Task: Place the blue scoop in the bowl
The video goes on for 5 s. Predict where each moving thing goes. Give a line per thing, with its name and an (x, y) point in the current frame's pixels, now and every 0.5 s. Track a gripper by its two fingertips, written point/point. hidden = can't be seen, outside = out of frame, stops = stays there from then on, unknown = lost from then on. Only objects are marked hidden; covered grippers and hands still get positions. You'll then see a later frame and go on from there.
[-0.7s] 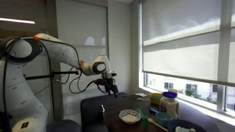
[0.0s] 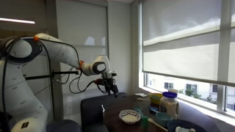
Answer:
light blue scoop: (139, 111) (139, 111) (139, 111) (139, 111) (139, 111) (139, 111) (139, 111) (139, 110) (135, 111) (130, 111) (130, 113)
gripper: (117, 97)/(111, 95) (125, 101)/(116, 99) (134, 104)/(123, 100) (137, 103)/(126, 100) (139, 104)/(128, 101) (137, 106)/(129, 104) (136, 109)/(132, 107) (137, 108)/(136, 107) (134, 98)/(133, 98) (128, 102)/(128, 102) (126, 110)/(126, 110)

